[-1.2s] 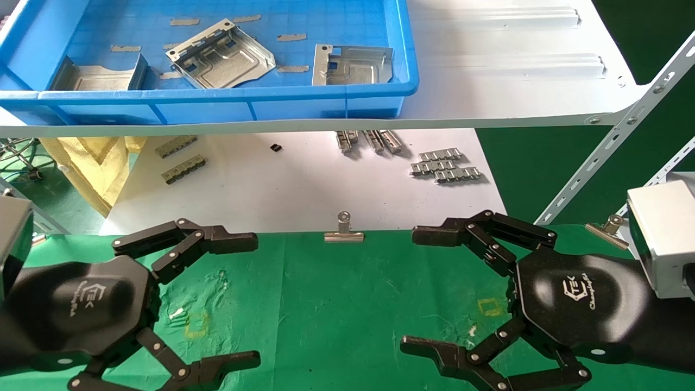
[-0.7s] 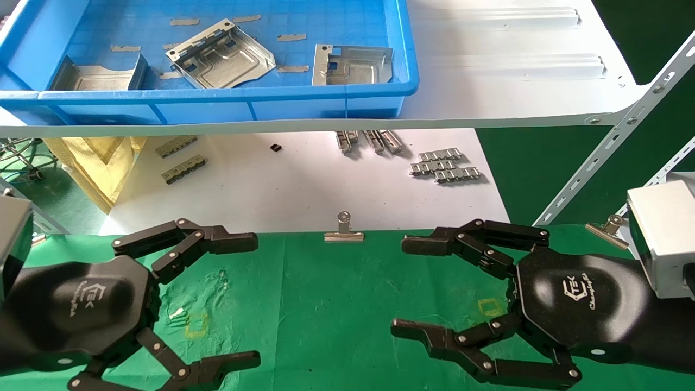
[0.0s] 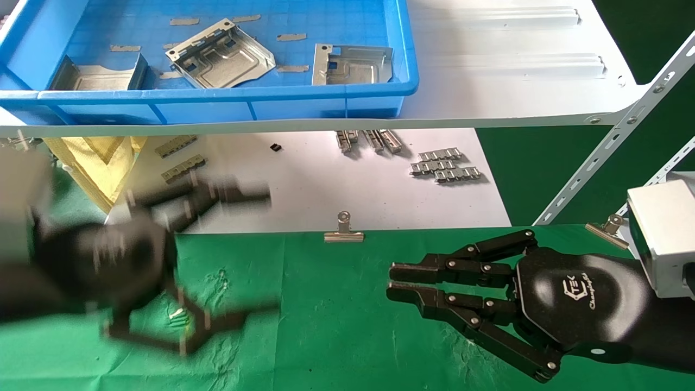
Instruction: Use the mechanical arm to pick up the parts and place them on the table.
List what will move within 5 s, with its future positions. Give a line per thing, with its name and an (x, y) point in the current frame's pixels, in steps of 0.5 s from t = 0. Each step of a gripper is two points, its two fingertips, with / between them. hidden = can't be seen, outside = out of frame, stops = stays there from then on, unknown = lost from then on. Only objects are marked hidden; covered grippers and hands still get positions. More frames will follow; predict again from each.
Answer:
stamped metal bracket: (220, 54) (220, 54) (220, 54) (220, 59) (221, 63) (221, 64) (218, 59) (216, 45) (241, 22) (261, 52) (257, 172)
left gripper: (270, 195)/(279, 310) (235, 0)/(261, 38) (206, 0)/(237, 5) (194, 2)/(226, 19) (190, 9)/(224, 37) (189, 24)/(222, 58) (187, 35)/(211, 62) (188, 25)/(200, 37) (207, 9)/(216, 14) (230, 28)/(236, 35) (245, 118)/(247, 137)

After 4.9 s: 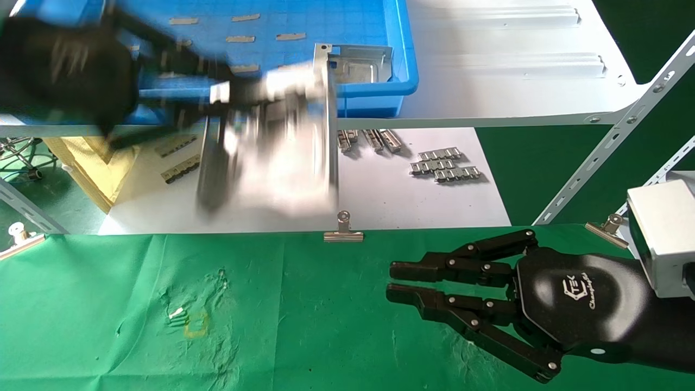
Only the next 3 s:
stamped metal bracket: (269, 139) (207, 306) (192, 335) (197, 322) (201, 317) stops
left gripper: (252, 85)/(255, 104) (217, 250)/(216, 268) (200, 293)/(198, 305) (199, 286)/(198, 298) (201, 267)/(202, 296) (209, 244)/(214, 294) (217, 222)/(226, 291)
right gripper: (390, 269)/(387, 292) (397, 249)/(388, 318) (409, 237)/(397, 338) (414, 234)/(402, 345) stops

